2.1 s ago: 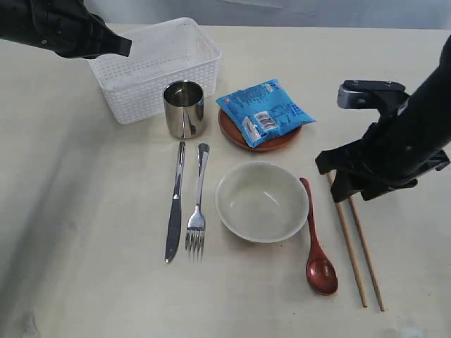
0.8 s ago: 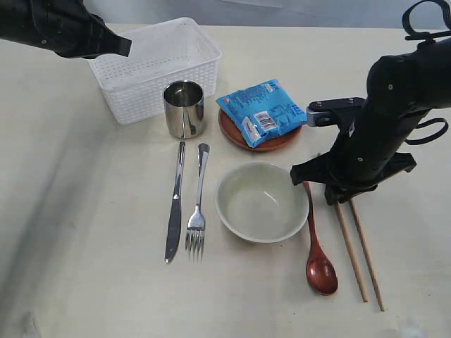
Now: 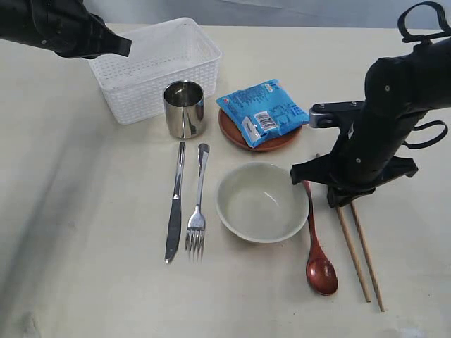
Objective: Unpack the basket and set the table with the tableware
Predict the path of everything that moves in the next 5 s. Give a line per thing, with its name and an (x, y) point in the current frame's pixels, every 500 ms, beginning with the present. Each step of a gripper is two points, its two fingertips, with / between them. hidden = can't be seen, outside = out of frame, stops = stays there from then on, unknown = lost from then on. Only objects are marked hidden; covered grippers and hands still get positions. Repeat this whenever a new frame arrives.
wooden chopstick: (343, 227) (323, 223) (277, 210) (259, 203) (254, 198) (254, 196) (250, 196) stops
wooden chopstick: (360, 234) (360, 234) (360, 234) (360, 234) (360, 234) (360, 234) (360, 234) (360, 234) (362, 235) (355, 229) (315, 205)
robot's right gripper: (333, 205)/(337, 205) (324, 179)/(328, 179) (262, 168)/(267, 168) (252, 169)/(257, 169) (252, 169)/(256, 169) (235, 163)/(269, 168) (264, 135)/(304, 137) (357, 177)/(389, 180) (349, 206)/(372, 207) (358, 209)/(361, 209) (298, 170)/(302, 170)

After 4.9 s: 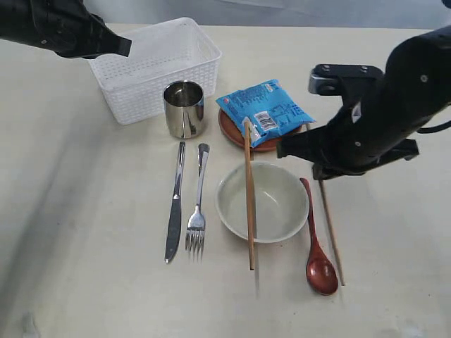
wooden chopstick: (249, 196) (249, 196) (249, 196) (249, 196) (249, 196) (249, 196) (251, 195) (260, 194) (261, 192) stops
wooden chopstick: (326, 205) (274, 206) (270, 207) (276, 206) (276, 206) (276, 206) (268, 207) (268, 206) (267, 206) (269, 206) (272, 206)
robot's right gripper: (318, 175)/(321, 175) (268, 172)/(272, 173) (262, 175)/(269, 176) (249, 162)/(284, 163) (227, 190)/(274, 185) (229, 200)/(276, 196) (239, 194)/(263, 194) (247, 192)/(260, 192) (252, 191)/(261, 193) stops

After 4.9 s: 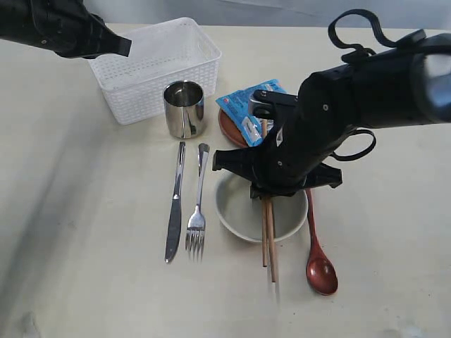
wooden chopstick: (264, 193) (263, 193) (263, 193) (262, 193) (261, 192) (259, 190) (259, 190) (259, 190) (259, 190) (259, 190) (261, 182)
wooden chopstick: (270, 206) (279, 206) (285, 206) (278, 205) (271, 203) (264, 202) (263, 201) (263, 200) (263, 196) (264, 192) (265, 182)
robot's right gripper: (254, 192)/(261, 193) (245, 189)/(269, 192) (237, 188)/(276, 192) (233, 185)/(272, 193) (228, 182)/(266, 192) (240, 170)/(283, 177) (330, 219)/(335, 217) (277, 304)/(277, 304) (261, 301)/(261, 301) (255, 275)/(255, 275) (258, 263)/(258, 263)

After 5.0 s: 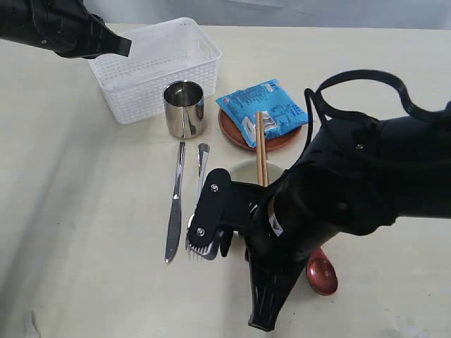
robot's left gripper: (63, 30)/(63, 30) (63, 30)/(63, 30) (63, 30)/(63, 30) (63, 30)/(63, 30) (63, 30)/(63, 30) (63, 30)/(63, 30) (63, 30)/(63, 30) (63, 30)/(63, 30) (63, 30)/(63, 30) (63, 30)/(63, 30) outside
robot's right gripper: (258, 263)/(258, 263) (268, 290)/(268, 290) (298, 294)/(298, 294) (409, 188)/(409, 188) (412, 93)/(412, 93) (421, 6)/(421, 6) outside outside outside stops

